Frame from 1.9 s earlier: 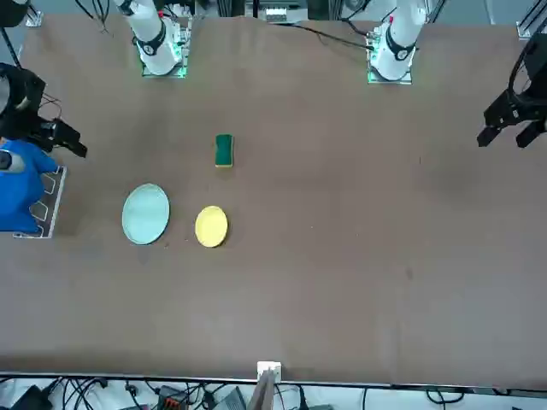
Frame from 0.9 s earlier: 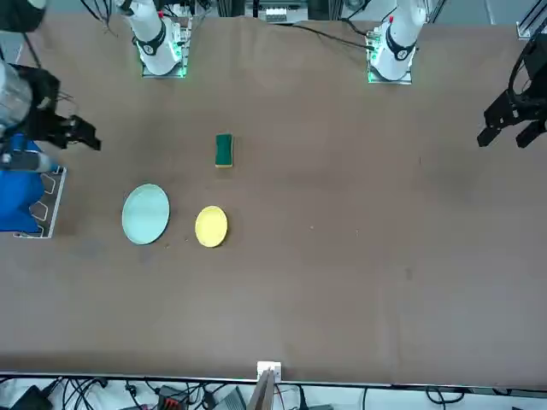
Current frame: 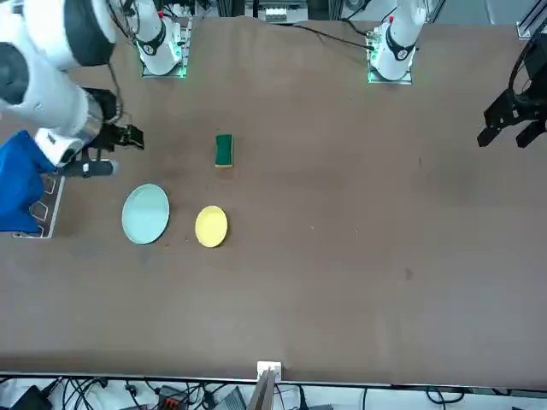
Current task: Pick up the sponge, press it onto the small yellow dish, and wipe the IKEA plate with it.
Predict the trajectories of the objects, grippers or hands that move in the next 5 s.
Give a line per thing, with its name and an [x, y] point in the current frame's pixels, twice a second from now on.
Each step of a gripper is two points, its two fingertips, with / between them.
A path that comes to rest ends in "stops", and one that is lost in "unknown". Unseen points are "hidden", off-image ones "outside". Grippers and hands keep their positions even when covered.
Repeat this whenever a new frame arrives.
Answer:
left gripper: [130, 147]/[144, 146] [153, 142]/[173, 141] [175, 144]/[197, 145] [200, 148]/[222, 148] [208, 149]/[230, 148] [213, 148]/[235, 147] [214, 147]/[237, 147] [215, 148]/[237, 148] [215, 148]/[238, 148] [217, 149]/[233, 149] [218, 149]/[230, 149]

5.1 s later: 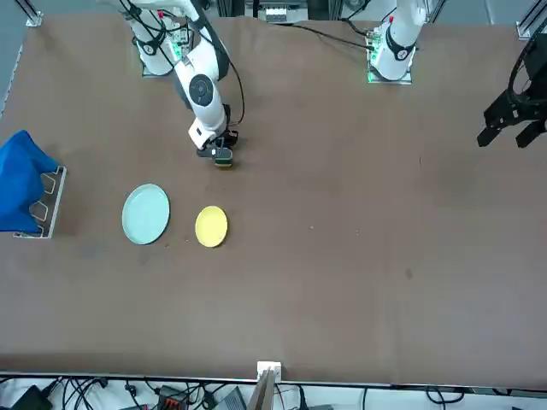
green and yellow sponge: [224, 150] [222, 149] [218, 151] [210, 160] [203, 176] [197, 191] [200, 202] [204, 209] [207, 212] [209, 215] [211, 219]
left gripper: [218, 149]/[230, 149] [216, 147]/[228, 147] [212, 149]/[224, 149] [204, 158]/[216, 158] [197, 173]/[210, 173] [191, 189]/[203, 189] [194, 201]/[207, 201] [198, 208]/[211, 208] [201, 211]/[214, 211] [203, 215]/[216, 215] [204, 218]/[217, 218]

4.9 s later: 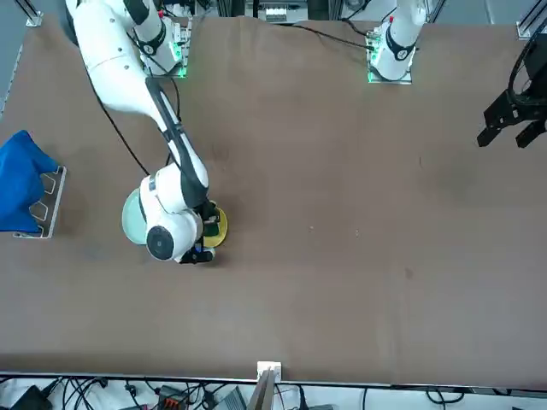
green and yellow sponge: [211, 219] [211, 219] [212, 219] [212, 219] [212, 219] [212, 219] [212, 219] [209, 221] [204, 222] [196, 210] [168, 204]
left gripper: [204, 218]/[217, 218] [204, 218]/[217, 218] [206, 218]/[218, 218] [206, 218]/[218, 218] [206, 218]/[218, 218] [206, 218]/[218, 218] [206, 219]/[218, 217] [203, 220]/[216, 219] [198, 221]/[211, 219] [190, 210]/[203, 207] [162, 203]/[175, 201]

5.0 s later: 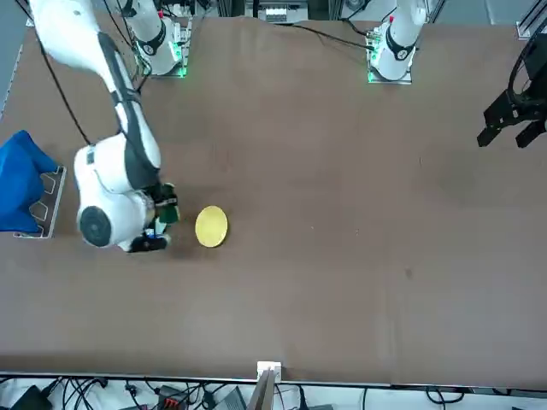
green and yellow sponge: [168, 204] [150, 202] [148, 199] [145, 198] [142, 198] [139, 200] [137, 207] [134, 214] [139, 220] [147, 221] [151, 214]
left gripper: [162, 203]/[175, 201] [144, 200]/[157, 199] [141, 197]/[154, 196] [138, 196]/[151, 194] [135, 196]/[148, 194] [132, 198]/[145, 197] [130, 205]/[143, 204] [128, 212]/[141, 211] [133, 217]/[146, 217] [142, 218]/[155, 218] [145, 210]/[158, 210]

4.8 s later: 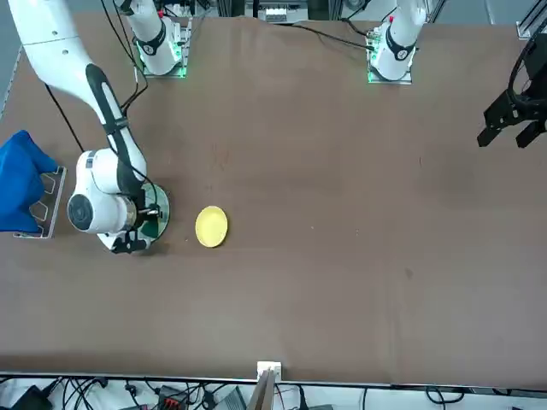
green and yellow sponge: [150, 220] [152, 207] [148, 199] [140, 196] [134, 205] [137, 214] [146, 220] [153, 218] [156, 213] [155, 202] [146, 198]
left gripper: [145, 217]/[158, 217] [145, 204]/[158, 204] [141, 196]/[154, 196] [133, 195]/[146, 192] [128, 203]/[141, 201] [131, 213]/[144, 210] [140, 217]/[153, 215] [147, 215]/[160, 214] [150, 211]/[163, 209] [148, 200]/[161, 197] [140, 197]/[152, 193]

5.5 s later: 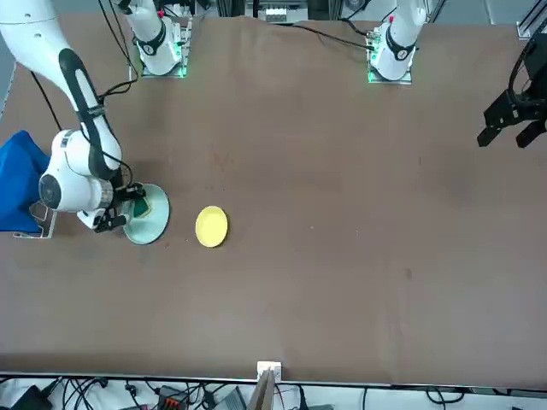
green and yellow sponge: [138, 201] [130, 212] [132, 222] [138, 225] [141, 221] [142, 202] [167, 170] [203, 151] [222, 145] [227, 145] [231, 145]
left gripper: [132, 199]/[144, 195] [125, 210]/[137, 207] [126, 221]/[138, 218] [132, 223]/[145, 220] [135, 218]/[147, 216] [136, 199]/[150, 197] [161, 168]/[174, 167] [197, 148]/[209, 147] [216, 142]/[228, 143] [221, 143]/[234, 143] [225, 143]/[238, 143]

